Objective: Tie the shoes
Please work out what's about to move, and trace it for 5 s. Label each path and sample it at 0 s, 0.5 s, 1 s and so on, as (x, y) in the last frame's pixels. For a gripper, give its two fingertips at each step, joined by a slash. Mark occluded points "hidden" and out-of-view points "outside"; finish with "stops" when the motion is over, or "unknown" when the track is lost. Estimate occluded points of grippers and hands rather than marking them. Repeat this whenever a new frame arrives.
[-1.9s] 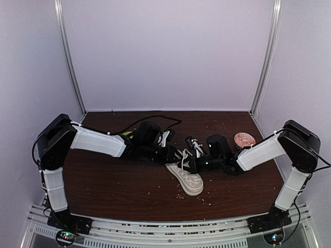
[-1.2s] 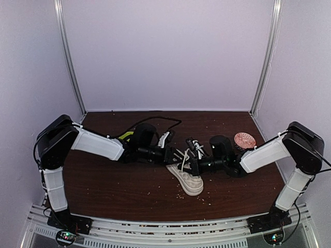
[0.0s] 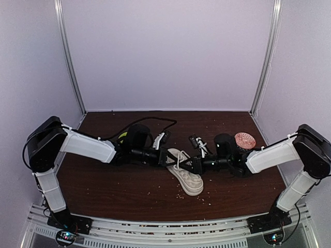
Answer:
white sneaker: (184, 172) (184, 172) (184, 172) (184, 172) (184, 172) (179, 174) (177, 174) (175, 174) stops
white shoelace: (183, 164) (182, 167) (180, 167) (180, 167) (179, 166) (177, 165) (174, 164) (171, 164) (171, 164) (170, 167) (169, 171)
robot's left gripper: (178, 162)/(178, 162) (164, 165)/(164, 165) (151, 165)/(151, 165) (161, 164)/(161, 164) (168, 159)/(168, 159) (164, 160)/(164, 160) (160, 155)/(160, 155) (159, 156)/(159, 156) (159, 156)/(159, 156) (142, 155)/(142, 155) (127, 166)/(127, 166)
robot's right gripper: (179, 165)/(182, 164) (200, 157)/(208, 154) (214, 160)/(225, 157) (205, 160)/(215, 155) (192, 175)/(201, 171) (193, 172)/(203, 170) (191, 170)/(200, 168) (185, 169)/(193, 167) (185, 170)/(186, 170) (199, 171)/(199, 171) (209, 181)/(209, 181)

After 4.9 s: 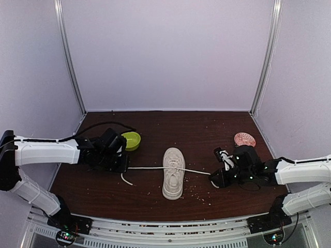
white shoelace: (169, 171) (169, 171) (160, 170) (161, 169) (162, 169) (165, 168) (166, 168) (169, 168) (174, 169) stops
robot's left gripper: (127, 166)/(127, 166) (145, 148)/(145, 148) (154, 145)/(154, 145) (160, 144)/(160, 144) (154, 152)/(163, 157) (163, 176)/(166, 179) (162, 176)/(165, 179) (161, 175)/(161, 175) (156, 175)/(156, 175) (164, 166)/(164, 166) (169, 164)/(169, 164)
robot's right gripper: (209, 179)/(209, 179) (176, 193)/(176, 193) (167, 157)/(176, 151) (158, 155)/(165, 148) (171, 152)/(171, 152) (184, 152)/(184, 152) (184, 150)/(184, 150) (197, 146)/(197, 146) (226, 166)/(226, 166) (228, 159)/(228, 159) (186, 136)/(187, 136)

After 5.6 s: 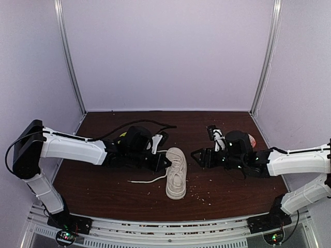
white shoelace: (165, 168) (166, 168) (166, 168) (166, 168) (167, 167) (167, 167) (167, 166) (167, 166) (167, 170) (171, 175) (175, 176)
robot's left gripper: (170, 164)/(170, 164) (174, 162)/(174, 162) (174, 162)/(174, 162) (174, 160)/(174, 160) (150, 152)/(159, 154) (145, 155)/(155, 158) (151, 156)/(158, 159) (156, 154)/(156, 154) (145, 155)/(145, 155) (187, 180)/(191, 181) (158, 167)/(168, 168)
robot's right gripper: (191, 155)/(201, 154) (172, 172)/(182, 165) (166, 167)/(174, 161) (171, 163)/(171, 163) (175, 160)/(175, 160) (175, 160)/(175, 160) (176, 159)/(176, 159) (176, 159)/(176, 159) (177, 158)/(177, 158) (176, 155)/(176, 155) (175, 154)/(175, 154)

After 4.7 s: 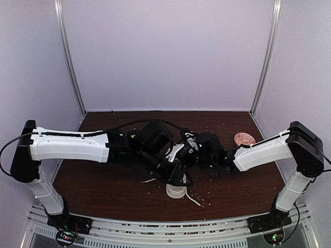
robot's left gripper: (182, 182)/(192, 184) (156, 151)/(166, 151) (171, 152)/(179, 151) (179, 154)/(179, 154) (172, 156)/(173, 156) (172, 155)/(172, 155) (172, 155)/(172, 155) (167, 161)/(167, 161) (165, 173)/(166, 173) (155, 165)/(163, 165) (164, 164)/(170, 164)
robot's right gripper: (176, 154)/(176, 154) (175, 158)/(175, 158) (174, 159)/(174, 159) (174, 160)/(174, 160) (183, 168)/(190, 164) (184, 190)/(188, 187) (182, 187)/(185, 185) (187, 179)/(187, 179) (185, 169)/(185, 169) (185, 173)/(185, 173) (186, 173)/(186, 173)

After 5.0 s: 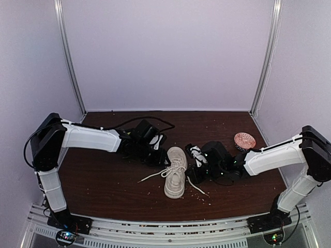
robot's left gripper: (164, 165)/(170, 164) (170, 164)/(170, 164) (171, 162)/(171, 162) (173, 164)/(173, 164) (166, 165)/(171, 165) (165, 160)/(168, 160) (168, 165)/(170, 165) (168, 167)/(169, 167) (169, 167)/(171, 167) (172, 167)/(174, 167) (173, 168)/(175, 168)
robot's right gripper: (186, 173)/(186, 173) (185, 171)/(185, 171) (178, 165)/(178, 165) (176, 168)/(176, 168) stops

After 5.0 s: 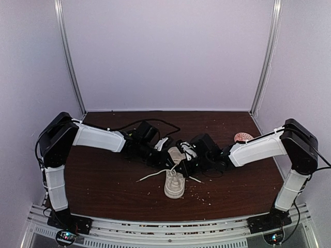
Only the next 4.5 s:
robot's left gripper: (173, 168)/(175, 168) (175, 169)/(176, 168) (176, 168)/(176, 168) (175, 167)/(175, 167) (175, 166)/(175, 166) (175, 166)/(175, 166) (172, 166)/(172, 166) (157, 168)/(157, 168) (150, 167)/(150, 167) (144, 161)/(153, 161)
robot's right gripper: (176, 170)/(176, 170) (177, 170)/(177, 170) (178, 169)/(178, 169) (180, 159)/(186, 156) (169, 171)/(178, 165) (167, 171)/(173, 168) (185, 159)/(185, 159) (193, 160)/(193, 160) (195, 160)/(195, 160) (185, 147)/(185, 147)

